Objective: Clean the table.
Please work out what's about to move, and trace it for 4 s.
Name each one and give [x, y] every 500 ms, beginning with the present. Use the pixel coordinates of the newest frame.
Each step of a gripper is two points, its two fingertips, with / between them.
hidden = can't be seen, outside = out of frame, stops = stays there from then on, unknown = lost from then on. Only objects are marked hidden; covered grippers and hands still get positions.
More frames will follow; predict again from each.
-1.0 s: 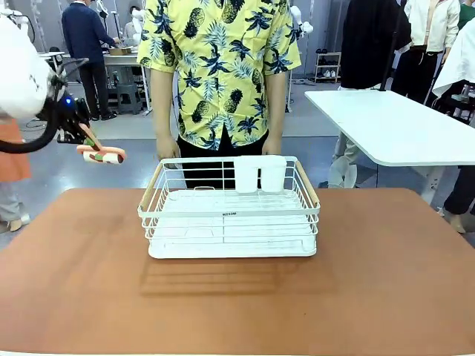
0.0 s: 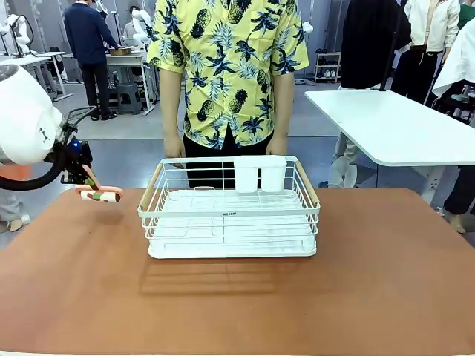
pink lint roller: [97, 191] [98, 196] [98, 201] [99, 204] [100, 207] [100, 209] [99, 210] stops
robot's left gripper: [92, 177]/[89, 182] [95, 182]/[94, 187] [92, 183]/[88, 194] [92, 177]/[83, 201] [89, 178]/[78, 203] [83, 177]/[68, 199] [84, 171]/[70, 193] stops

